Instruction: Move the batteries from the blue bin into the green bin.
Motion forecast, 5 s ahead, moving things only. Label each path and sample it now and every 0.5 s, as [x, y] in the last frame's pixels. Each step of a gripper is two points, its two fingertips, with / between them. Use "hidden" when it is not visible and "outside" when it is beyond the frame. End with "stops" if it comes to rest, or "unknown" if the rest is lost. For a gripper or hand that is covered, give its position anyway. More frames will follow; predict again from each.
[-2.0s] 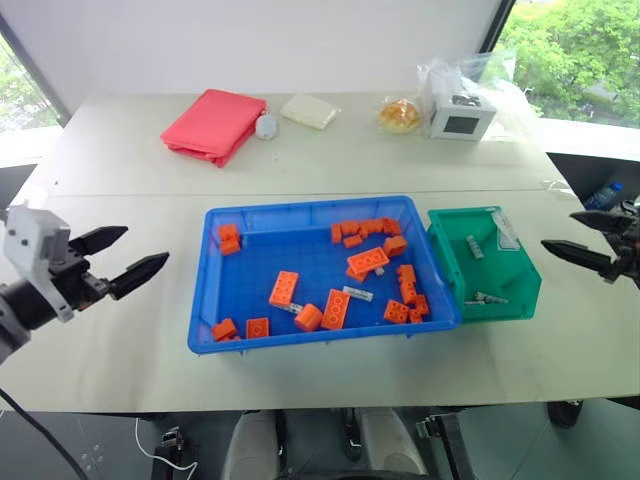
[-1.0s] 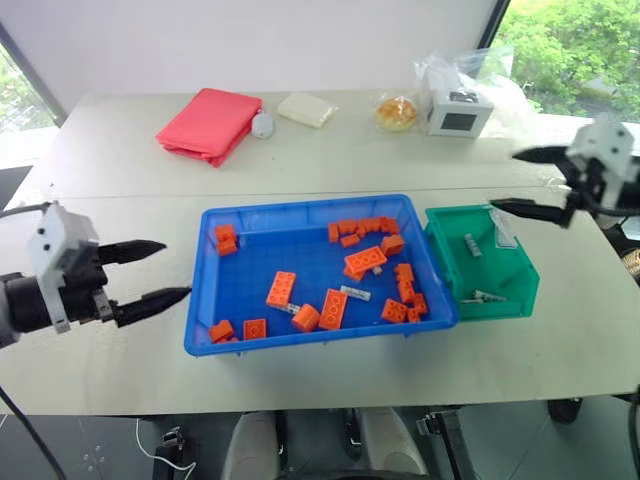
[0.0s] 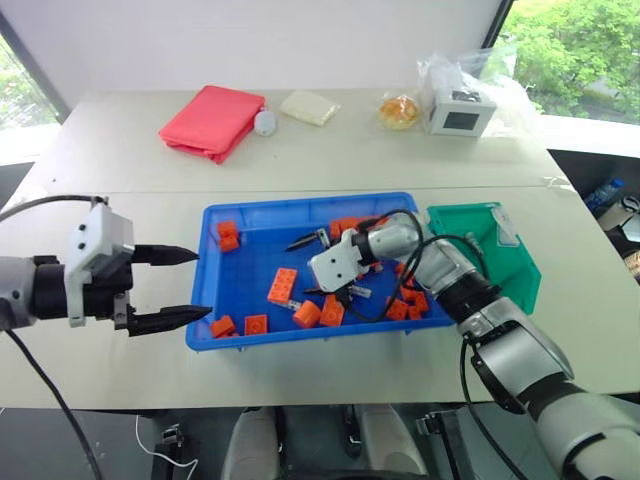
grey battery: [289, 304] [287, 303] [284, 302] [280, 304] [281, 304] [277, 309] [279, 306] [283, 302] [317, 275] [395, 219] [457, 215]
long orange brick: [282, 286] [283, 304] [273, 316] [270, 317] [270, 317] [266, 319] [265, 319] [265, 319] [266, 319] stops
square orange brick: [256, 325] [254, 326] [246, 327] [243, 328] [243, 328] [243, 328] [243, 328] stops
rounded orange brick: [307, 315] [309, 316] [310, 316] [308, 316] [303, 320] [302, 321] [306, 320] [312, 319] [317, 318] stops
left gripper: [200, 257]/[213, 309] [202, 251]/[215, 303] [205, 247]/[218, 298] [213, 248]/[224, 301] [221, 254]/[231, 307] [221, 254]/[232, 306] [221, 254]/[232, 306] [222, 253]/[232, 306] [230, 251]/[240, 303] [248, 247]/[258, 297] [262, 244]/[275, 290]
right gripper: [285, 250]/[303, 291] [268, 261]/[276, 282] [255, 261]/[256, 269] [297, 266]/[298, 274] [291, 273]/[292, 305] [291, 283]/[283, 308] [287, 285]/[282, 307] [284, 289]/[281, 306] [319, 271]/[317, 281] [401, 217]/[396, 226] [445, 224]/[436, 237]

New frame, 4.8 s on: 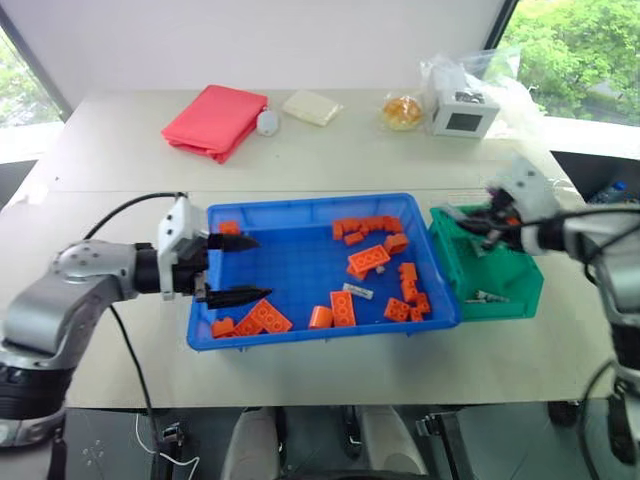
grey battery: [457, 215] hidden hidden hidden [481, 266] [482, 264] hidden hidden hidden hidden hidden
grey battery: [358, 291] [358, 291] [358, 291] [357, 286] [442, 230] [474, 239] hidden hidden hidden hidden hidden
grey battery: [376, 263] [376, 263] [376, 263] [376, 263] [383, 260] [385, 258] [387, 258] [387, 258] [373, 259] [348, 262] [349, 261]
long orange brick: [369, 259] [369, 259] [369, 259] [369, 259] [371, 254] [371, 250] [373, 251] [374, 251] [360, 251] [332, 252] [329, 251]
square orange brick: [358, 270] [358, 270] [358, 270] [358, 270] [358, 269] [357, 267] [359, 268] [360, 268] [346, 271] [318, 276] [316, 276]
left gripper: [260, 244]/[273, 290] [265, 243]/[277, 290] [270, 243]/[281, 289] [263, 236]/[276, 284] [267, 231]/[280, 278] [273, 225]/[284, 271] [276, 222]/[287, 269] [277, 220]/[288, 267] stops
right gripper: [463, 215]/[456, 223] [417, 238]/[407, 258] [371, 260]/[358, 293] [369, 279]/[364, 294] [452, 232]/[446, 239] [502, 211]/[482, 228] [449, 228]/[426, 254] [398, 247]/[382, 273] [381, 260]/[372, 279] [369, 263]/[363, 273] [360, 250]/[345, 273]

